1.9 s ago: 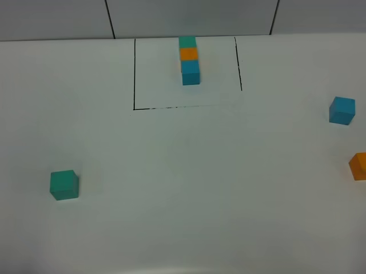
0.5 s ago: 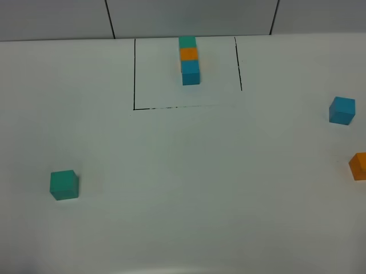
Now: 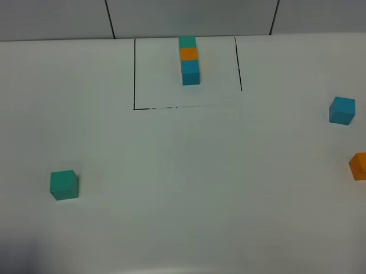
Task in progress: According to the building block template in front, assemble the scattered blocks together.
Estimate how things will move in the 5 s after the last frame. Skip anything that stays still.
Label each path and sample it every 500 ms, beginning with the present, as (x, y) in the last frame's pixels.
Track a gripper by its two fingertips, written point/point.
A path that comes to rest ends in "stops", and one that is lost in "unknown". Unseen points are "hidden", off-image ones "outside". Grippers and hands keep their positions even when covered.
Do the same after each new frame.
green cube: (64, 185) (64, 185) (64, 185) (64, 185) (63, 185) (62, 185) (62, 180) (73, 156) (114, 129) (168, 113) (189, 105)
left gripper: outside (21, 200)/(0, 204) (53, 192)/(32, 192) (74, 185)/(38, 184) (74, 187)/(41, 186) (73, 189)/(45, 189) (73, 185)/(48, 183) (82, 162)/(61, 157) (120, 138)/(104, 131) (175, 124)/(161, 114) (190, 119)/(186, 105)

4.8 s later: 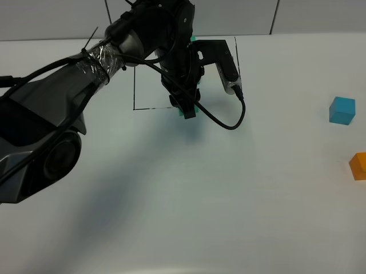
green cube: (188, 103) (190, 109) (191, 114) (193, 117) stops
left gripper: (190, 117)/(185, 103) (189, 123)/(186, 108) (188, 129)/(187, 113) (189, 133)/(187, 115) (192, 133)/(186, 113) (193, 113)/(183, 98) (192, 83)/(179, 78) (144, 45)/(127, 39) (76, 26)/(53, 18) (31, 33)/(6, 31) (23, 79)/(0, 82)

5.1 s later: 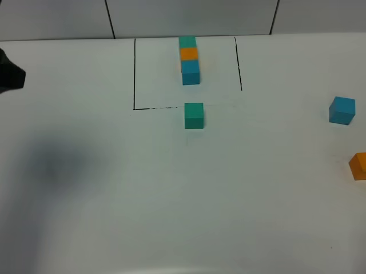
left gripper: (22, 87)/(0, 91) (5, 140)/(0, 144) outside outside outside outside outside outside outside outside outside

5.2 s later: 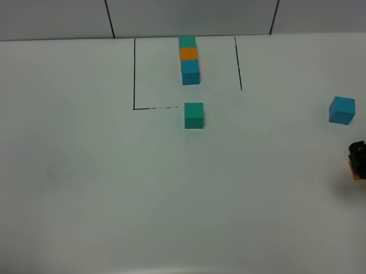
orange cube: (361, 166) (361, 166) (361, 166) (360, 166) (358, 165) (339, 150) (277, 119) (251, 124) (236, 122) (220, 116) (217, 115)
right gripper: (356, 174)/(365, 177) (351, 177)/(365, 177) (355, 176)/(365, 175) (358, 175)/(365, 172) (358, 174)/(365, 170) (341, 160)/(352, 151) (286, 129)/(289, 113) (260, 131)/(261, 116) (246, 128)/(246, 114) (229, 122)/(229, 107) (225, 121)/(225, 107)

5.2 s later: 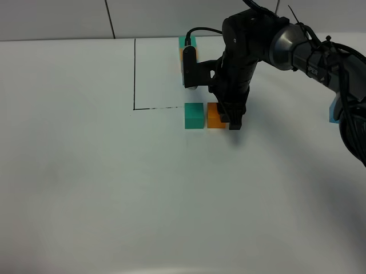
blue cube: (342, 111) hidden hidden hidden (342, 111) (342, 111) (342, 111) (342, 111) (342, 111) (337, 104) (282, 108)
right gripper: (224, 121)/(224, 107) (218, 122)/(218, 107) (217, 122)/(217, 107) (225, 119)/(226, 105) (262, 102)/(271, 94) (311, 92)/(333, 86) (330, 96)/(365, 96) (327, 108)/(365, 108) (329, 117)/(362, 116) (331, 112)/(353, 107) (284, 118)/(292, 106)

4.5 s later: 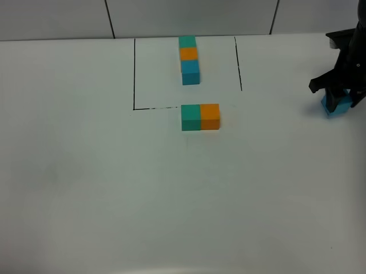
blue cube: (337, 103) (279, 109) (243, 112) (238, 114) (234, 115) (234, 116) (234, 116) (234, 116) (232, 117) (230, 117) (228, 117)
right gripper: (331, 112)/(353, 107) (283, 118)/(290, 106) (252, 122)/(250, 106) (247, 123)/(245, 107) (242, 124)/(241, 108) (242, 126)/(241, 110) (241, 126)/(240, 110) (240, 127)/(239, 111) (238, 128)/(236, 112) (235, 130)/(234, 113) (234, 132)/(232, 113)

